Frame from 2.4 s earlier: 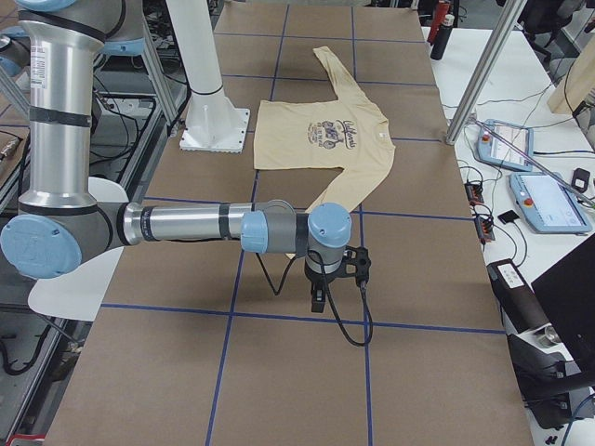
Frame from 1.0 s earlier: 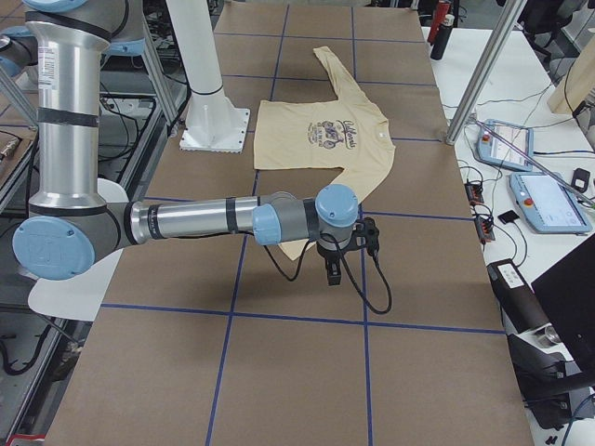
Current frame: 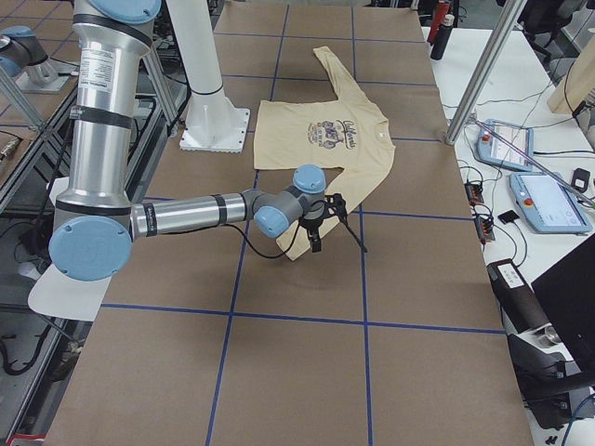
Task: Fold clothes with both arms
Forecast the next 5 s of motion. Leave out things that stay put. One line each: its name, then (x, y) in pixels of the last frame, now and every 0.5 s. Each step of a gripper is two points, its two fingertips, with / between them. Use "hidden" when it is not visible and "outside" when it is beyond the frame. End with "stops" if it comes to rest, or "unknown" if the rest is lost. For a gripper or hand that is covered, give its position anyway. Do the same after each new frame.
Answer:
robot's left gripper: outside outside/(347, 3) stops
robot's right gripper: (309, 226)/(316, 249) (291, 231)/(295, 254) (292, 233)/(297, 255) (289, 236)/(294, 258) (288, 241)/(292, 262) (287, 242)/(291, 260) (287, 246)/(289, 256) (286, 246)/(287, 251) (290, 240)/(290, 241) (310, 204)/(310, 204) (340, 154)/(340, 155)

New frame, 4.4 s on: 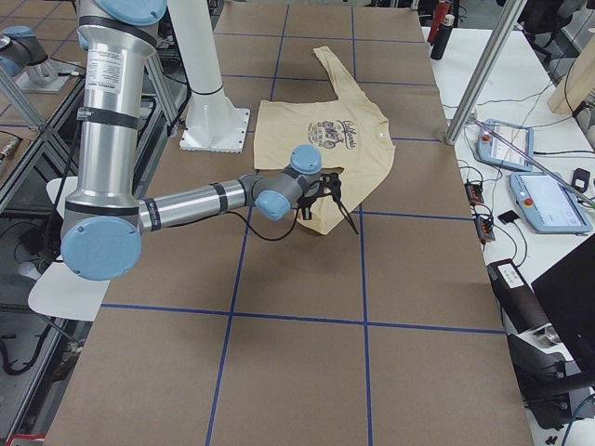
yellow long-sleeved printed shirt: (330, 141) (330, 137) (329, 133) stops
robot's left gripper: outside/(345, 3) outside/(344, 4) outside/(343, 4) outside/(343, 4) outside/(344, 4) outside/(345, 5) outside/(345, 5) (347, 0)/(346, 5) (346, 14)/(346, 19) (336, 27)/(337, 35) (330, 32)/(331, 40)
robot's right gripper: (305, 212)/(305, 213) (337, 161)/(337, 161) (350, 110)/(350, 111) (361, 76)/(361, 77) (365, 77)/(365, 78) (355, 89)/(355, 90) (354, 85)/(354, 90) (356, 69)/(355, 87) (351, 72)/(348, 89) (343, 100)/(343, 116) (333, 112)/(334, 128)

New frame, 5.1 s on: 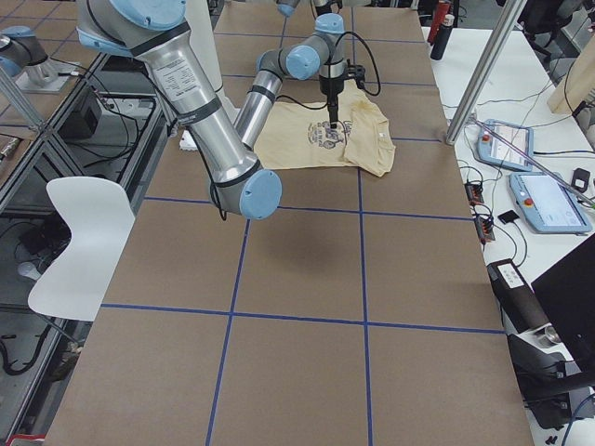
robot's left gripper: (330, 33)/(330, 41) (326, 42)/(325, 51) (324, 45)/(323, 53) (323, 45)/(322, 53) (322, 46)/(322, 53) (323, 48)/(322, 53) (323, 49)/(322, 52) (323, 51)/(323, 51) (323, 48)/(323, 48) (328, 45)/(328, 45) (351, 43)/(351, 43)
robot's right gripper: (332, 112)/(334, 128) (331, 112)/(332, 128) (331, 112)/(332, 128) (331, 111)/(332, 128) (331, 111)/(332, 127) (330, 110)/(332, 127) (330, 110)/(331, 127) (330, 111)/(331, 127) (330, 112)/(331, 128) (322, 122)/(323, 138) (305, 144)/(307, 161)

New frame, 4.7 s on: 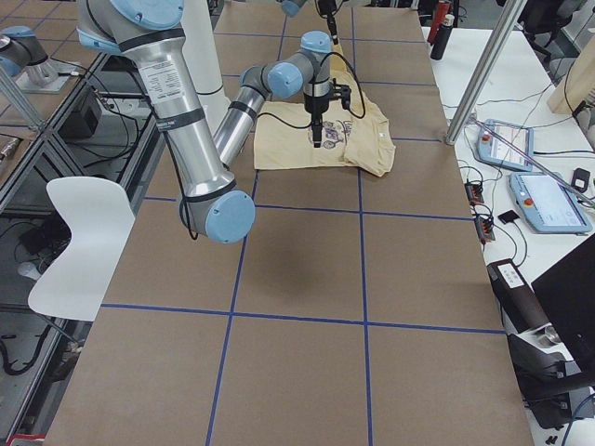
robot's left gripper: (336, 45)/(336, 45) (359, 42)/(360, 42) (366, 77)/(366, 77) (366, 127)/(366, 127) (359, 130)/(364, 129) (351, 114)/(358, 111) (338, 89)/(344, 88) (328, 74)/(333, 74) stops
robot's right gripper: (317, 130)/(317, 147) (300, 149)/(301, 166) (297, 151)/(298, 169) (298, 150)/(299, 168) (300, 150)/(301, 168) (300, 145)/(301, 163) (301, 129)/(301, 148) (283, 133)/(282, 151) (268, 147)/(267, 164) (259, 156)/(258, 172) (255, 159)/(254, 173)

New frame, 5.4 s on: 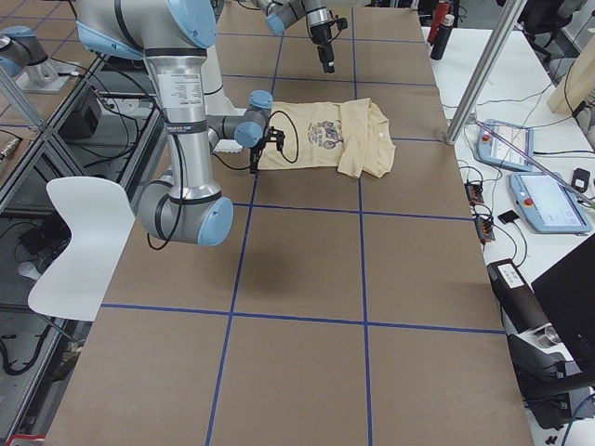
robot's left gripper: (327, 74)/(332, 74) (327, 74)/(332, 74) (327, 74)/(332, 74) (317, 81)/(322, 82) (287, 94)/(291, 101) (274, 94)/(277, 103) (270, 95)/(273, 104) (263, 97)/(265, 106) stops
robot's right gripper: (253, 162)/(253, 173) (253, 165)/(252, 170) (252, 166)/(252, 166) (256, 155)/(256, 155) (258, 145)/(258, 145) (260, 143)/(260, 143) (262, 143)/(262, 143) stops

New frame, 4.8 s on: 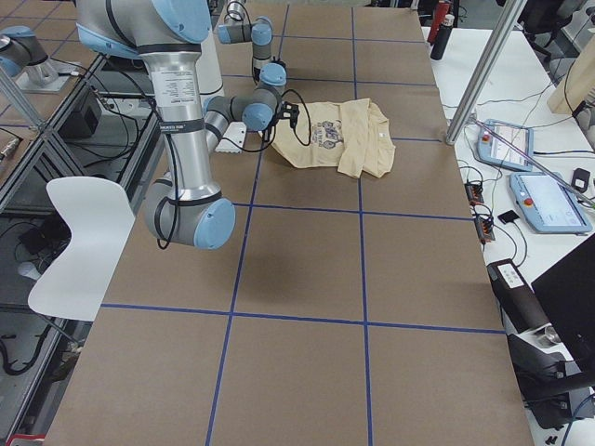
yellow long-sleeved printed shirt: (329, 136) (329, 136) (329, 136) (329, 136) (329, 136) (329, 135) (322, 135) (316, 135) (323, 137) (333, 140) (340, 143)
robot's left gripper: (262, 99)/(264, 107) (263, 100)/(265, 107) (264, 101)/(265, 107) (263, 103)/(264, 106) (264, 103)/(264, 103) (264, 96)/(264, 96) (258, 91)/(258, 91) (246, 87)/(246, 87) (274, 76)/(274, 77) (309, 62)/(309, 62) (337, 56)/(337, 56)
robot's right gripper: (266, 141)/(266, 141) (266, 141)/(266, 141) (267, 141)/(266, 141) (267, 142)/(267, 142) (267, 141)/(267, 141) (266, 143)/(266, 143) (245, 142)/(245, 142) (233, 137)/(233, 137) (266, 138)/(266, 138) (304, 134)/(304, 134) (336, 132)/(336, 132)

